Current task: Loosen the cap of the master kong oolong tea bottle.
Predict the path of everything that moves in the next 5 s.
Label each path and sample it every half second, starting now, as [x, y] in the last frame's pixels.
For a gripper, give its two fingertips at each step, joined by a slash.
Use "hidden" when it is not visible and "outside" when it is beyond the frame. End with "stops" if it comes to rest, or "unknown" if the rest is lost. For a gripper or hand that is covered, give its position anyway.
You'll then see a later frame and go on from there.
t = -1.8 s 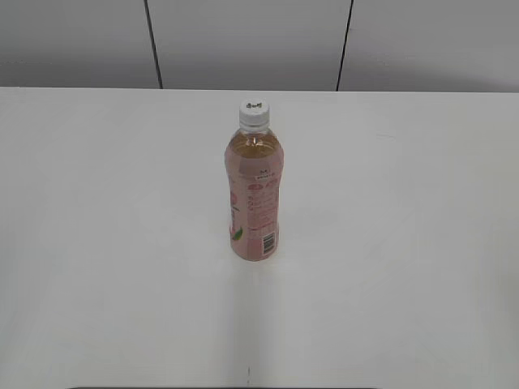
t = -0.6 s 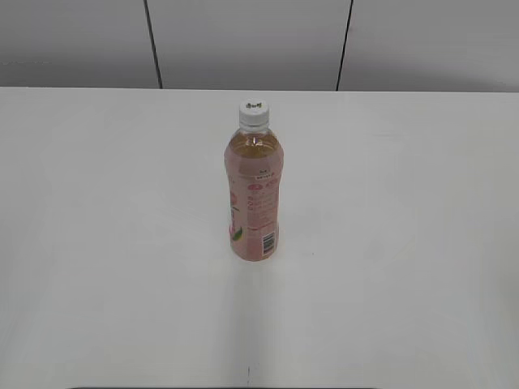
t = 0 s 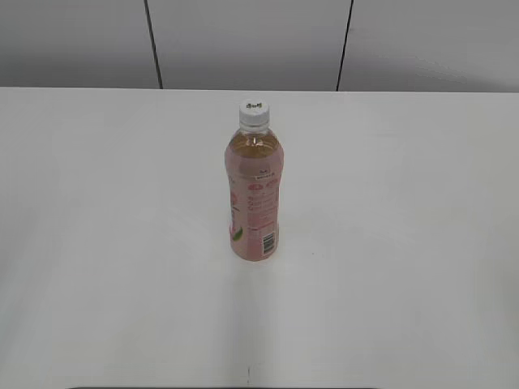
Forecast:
robot's left gripper: outside outside outside [80, 194]/[100, 207] [104, 197]/[122, 213] [168, 176]/[190, 206] [175, 166]/[200, 195] [197, 197]/[217, 223] [237, 170]/[258, 200] [245, 177]/[267, 203] [252, 174]/[273, 199]

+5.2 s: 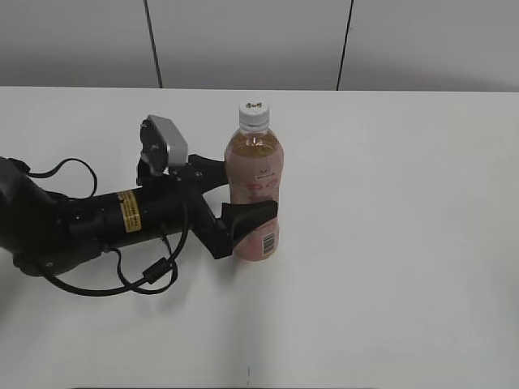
pink-labelled oolong tea bottle: [254, 186] [254, 185] [254, 185] [255, 186] [257, 186] [256, 185] [254, 184] [248, 177] [245, 175] [244, 177] [242, 178]
white bottle cap: [254, 112] [251, 108] [251, 108] [255, 111] [263, 116] [274, 122] [276, 123] [275, 118] [275, 116] [274, 118] [273, 121]
robot's left gripper: [255, 177]/[275, 202] [265, 181]/[280, 198] [265, 181]/[280, 198] [266, 182]/[280, 200] [268, 180]/[281, 202] [265, 176]/[278, 200] [261, 180]/[273, 204] [252, 169]/[264, 194] [249, 170]/[261, 195] [247, 171]/[260, 196] [245, 174]/[257, 199]
robot's right gripper: outside outside outside outside outside outside [403, 122]/[432, 140] [288, 106]/[322, 126] [264, 92]/[295, 115] [272, 106]/[303, 127] [257, 106]/[287, 128]

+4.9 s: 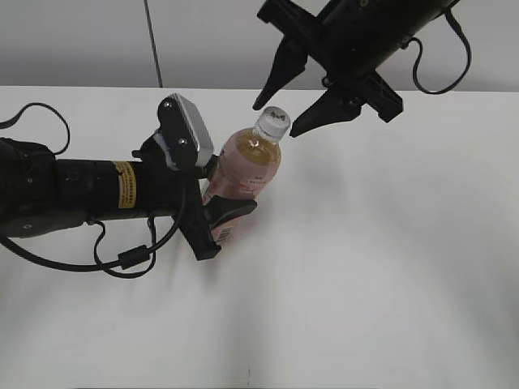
white bottle cap: [273, 121] [273, 120] [274, 121] [275, 123] [276, 127] [275, 126] [275, 124] [276, 121] [279, 112] stops
robot's right gripper: [260, 108]/[290, 130] [256, 107]/[285, 129] [261, 113]/[287, 132] [262, 119]/[284, 133] [264, 127]/[284, 131] [277, 140]/[281, 123] [278, 134]/[267, 112] [284, 133]/[263, 116] [287, 119]/[265, 105] [291, 120]/[265, 104] [303, 128]/[257, 89]

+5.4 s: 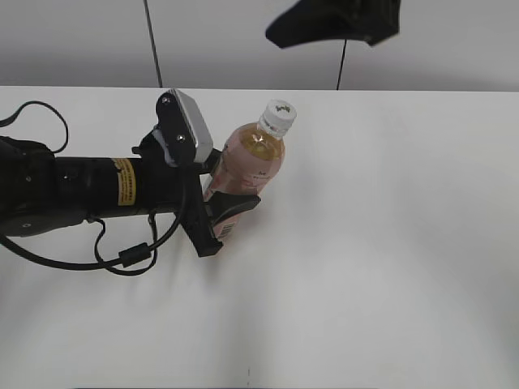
pink-labelled oolong tea bottle: [245, 173] [245, 173] [245, 173] [245, 173] [245, 173] [244, 173] [244, 172] [244, 173] [249, 165] [248, 138] [244, 174]
white bottle cap: [278, 114] [278, 114] [278, 114] [279, 116] [279, 117] [277, 118] [274, 115] [278, 113] [289, 81] [361, 60] [383, 127]
robot's left gripper: [248, 169]/[260, 194] [248, 169]/[260, 194] [248, 169]/[260, 194] [248, 169]/[260, 194] [248, 169]/[260, 195] [248, 170]/[260, 195] [247, 169]/[260, 194] [247, 170]/[259, 195] [253, 162]/[265, 187] [258, 132]/[274, 154] [252, 168]/[268, 187]
robot's right gripper: [276, 34]/outside [277, 58]/[329, 89] [252, 103]/[300, 139] [260, 106]/[299, 137] [268, 111]/[290, 128] [268, 117]/[288, 120] [270, 124]/[270, 104] [278, 131]/[264, 109] [288, 101]/[273, 75] [349, 70]/[352, 51] [374, 141]/[388, 134]

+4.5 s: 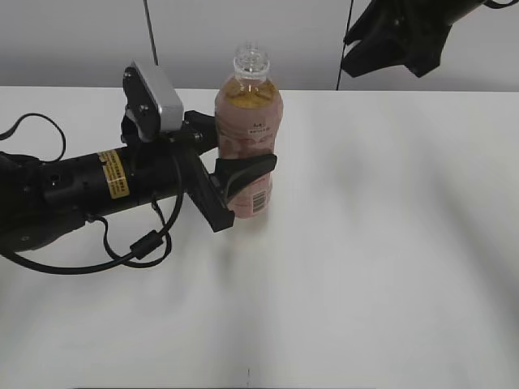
pink-labelled oolong tea bottle: [248, 136] [244, 175] [240, 169] [239, 171] [235, 177] [231, 183] [228, 187] stops
white bottle cap: [361, 57] [381, 125] [425, 181] [417, 211] [412, 221] [406, 231] [403, 237] stops
robot's left gripper: [257, 132]/[274, 154] [252, 169]/[268, 187] [248, 164]/[265, 181] [248, 167]/[265, 184] [242, 179]/[259, 196] [241, 180]/[259, 198] [234, 187]/[256, 210] [203, 194]/[226, 217] [171, 198]/[197, 219] [28, 146]/[65, 144] outside/[28, 150]
robot's right gripper: [348, 72]/[350, 52] [370, 137]/[383, 131] [409, 192]/[426, 186] [401, 220]/[417, 215] [397, 225]/[413, 220] [397, 225]/[414, 219] [387, 226]/[417, 218] [389, 218]/[419, 210] [396, 229]/[427, 221] [399, 234]/[431, 227] [399, 230]/[432, 223]

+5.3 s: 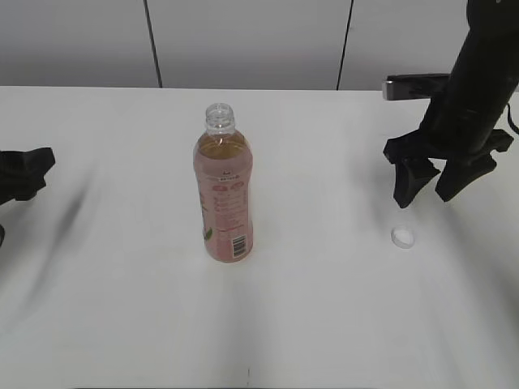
robot's left gripper: [14, 155]/[48, 152] outside/[29, 94] outside outside/[18, 106] outside/[28, 69] outside outside stops
robot's right gripper: [402, 207]/[437, 201] [425, 199]/[464, 193] [454, 210]/[495, 202] [462, 199]/[504, 191] [463, 200]/[506, 192] [498, 224]/outside outside outside stops

